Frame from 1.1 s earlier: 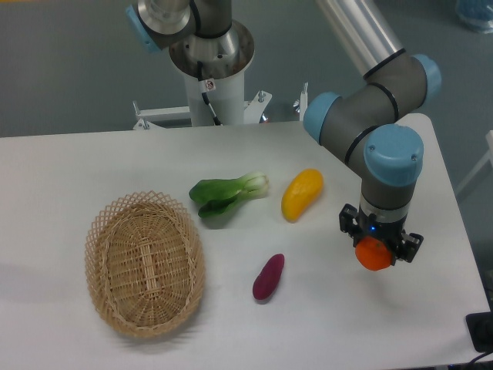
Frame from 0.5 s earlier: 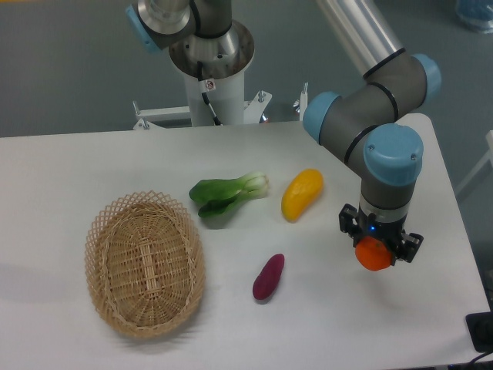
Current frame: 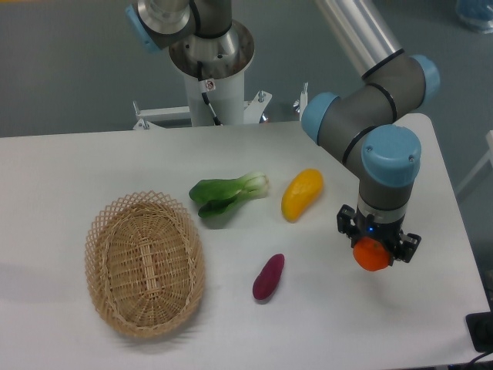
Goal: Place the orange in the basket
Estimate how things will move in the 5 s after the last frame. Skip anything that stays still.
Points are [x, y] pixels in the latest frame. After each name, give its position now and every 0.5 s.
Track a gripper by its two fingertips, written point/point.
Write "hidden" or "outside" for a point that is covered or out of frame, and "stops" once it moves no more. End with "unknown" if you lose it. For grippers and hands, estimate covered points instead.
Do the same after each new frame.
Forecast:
orange: [371, 254] [344, 262] [287, 270] [218, 274] [167, 273] [149, 268] [140, 269] [142, 273] stops
gripper: [389, 259]/[355, 244] [365, 267]/[334, 255] [309, 270]/[281, 258] [227, 279]/[200, 268] [168, 279]/[144, 267] [153, 271]/[132, 258] [156, 274]/[125, 254] [178, 277]/[141, 259] [263, 278]/[220, 265] [289, 269]/[248, 252] [314, 259]/[274, 240]

